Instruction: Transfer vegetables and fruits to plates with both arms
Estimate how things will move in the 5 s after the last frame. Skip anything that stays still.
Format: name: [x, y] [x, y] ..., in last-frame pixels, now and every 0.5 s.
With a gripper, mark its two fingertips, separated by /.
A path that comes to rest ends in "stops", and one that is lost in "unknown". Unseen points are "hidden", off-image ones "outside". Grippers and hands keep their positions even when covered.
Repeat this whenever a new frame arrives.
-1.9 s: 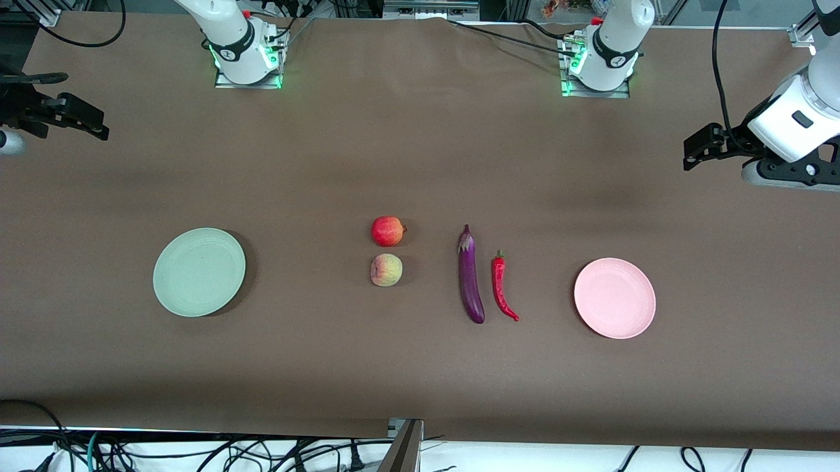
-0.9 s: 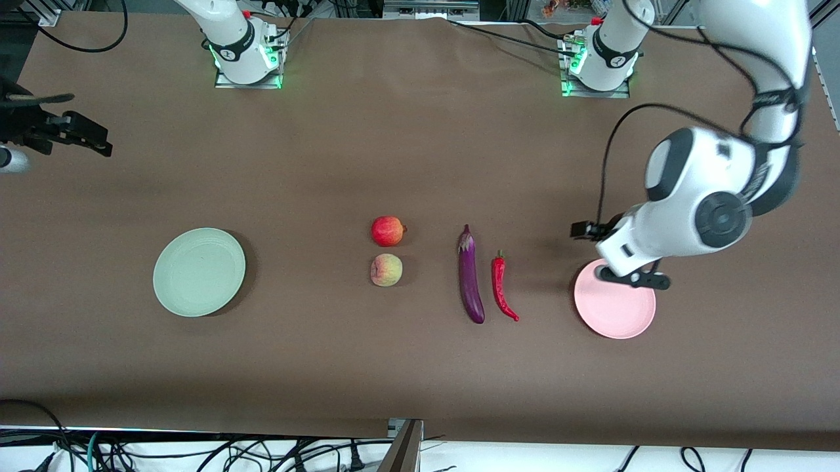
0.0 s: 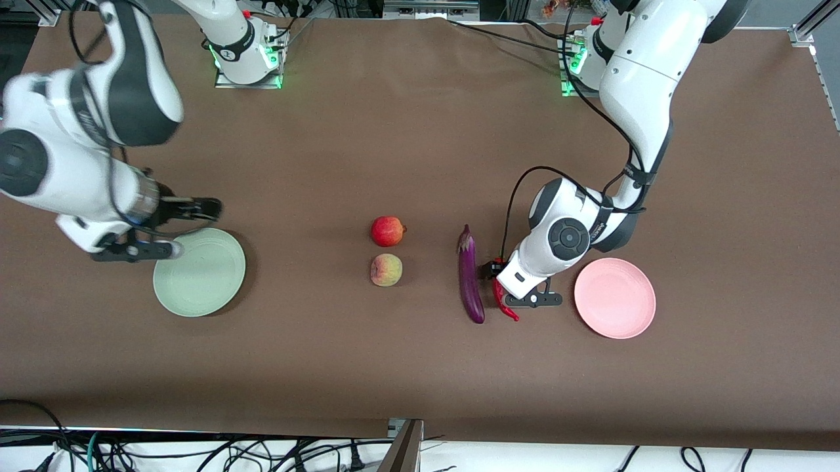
red pomegranate: [387, 231] [387, 231] [387, 231] [387, 231] [381, 231] [368, 232] [351, 232] [251, 242] [182, 255] [178, 262] [178, 262]
purple eggplant: [470, 275] [470, 275] [470, 275] [470, 275] [470, 275] [470, 275] [470, 275] [470, 275] [470, 275] [485, 277] [539, 285]
red chili pepper: [501, 287] [503, 290] [563, 295] [607, 300] [608, 299] [607, 294] stops
robot's left gripper: [490, 275]/[523, 275] [495, 275]/[509, 275] [548, 275]/[556, 275] [625, 282]/[634, 284] [610, 280]/[636, 289] [584, 273]/[621, 285] [519, 257]/[553, 264] [450, 254]/[485, 257] [449, 265]/[480, 270] [473, 268]/[487, 269] [586, 258]/[601, 261]
robot's right gripper: [169, 219]/[214, 218] [279, 232]/[319, 235] [345, 230]/[380, 239] [363, 229]/[397, 238] [367, 228]/[400, 237] [374, 226]/[403, 233] [329, 228]/[360, 233] [212, 246]/[246, 248] [153, 255]/[185, 258] [157, 263]/[187, 266] [165, 268]/[204, 269]

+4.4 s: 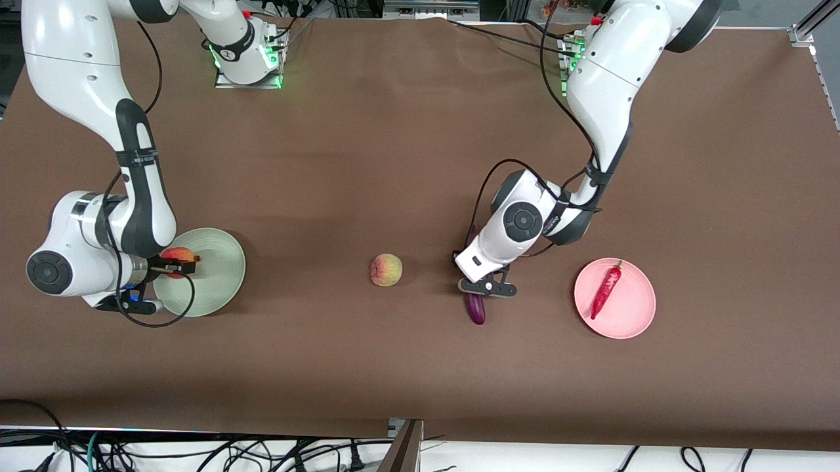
yellow-pink peach: [386, 270] [386, 270] [386, 270] [386, 270] [386, 270] [386, 270] [385, 271] [382, 273] [380, 275] [318, 275] [209, 264]
purple eggplant: [470, 275] [524, 283] [577, 290] [631, 297] [632, 294] stops
robot's left gripper: [462, 268]/[478, 270] [544, 258]/[558, 259] [634, 270]/[649, 275] [636, 284]/[651, 293] [624, 278]/[658, 299] [617, 266]/[654, 284] [683, 207]/[737, 220] [695, 206]/[752, 209] [691, 159]/[745, 160] [681, 163]/[735, 165] [684, 167]/[737, 168]
robot's right gripper: [155, 261]/[186, 265] [153, 268]/[191, 270] [254, 262]/[292, 269] [343, 263]/[377, 275] [365, 261]/[398, 271] [369, 262]/[403, 269] [369, 264]/[403, 268] [367, 269]/[402, 271] [367, 273]/[396, 274] [299, 274]/[330, 276] [187, 262]/[218, 261]

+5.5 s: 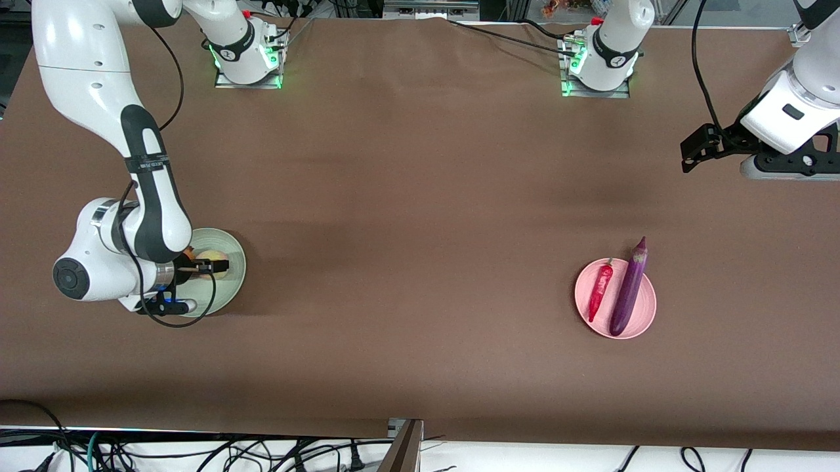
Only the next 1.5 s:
robot's right gripper: [195, 264]/[221, 264] [174, 260]/[209, 258] [90, 203]/[136, 198] [43, 163]/[99, 159]

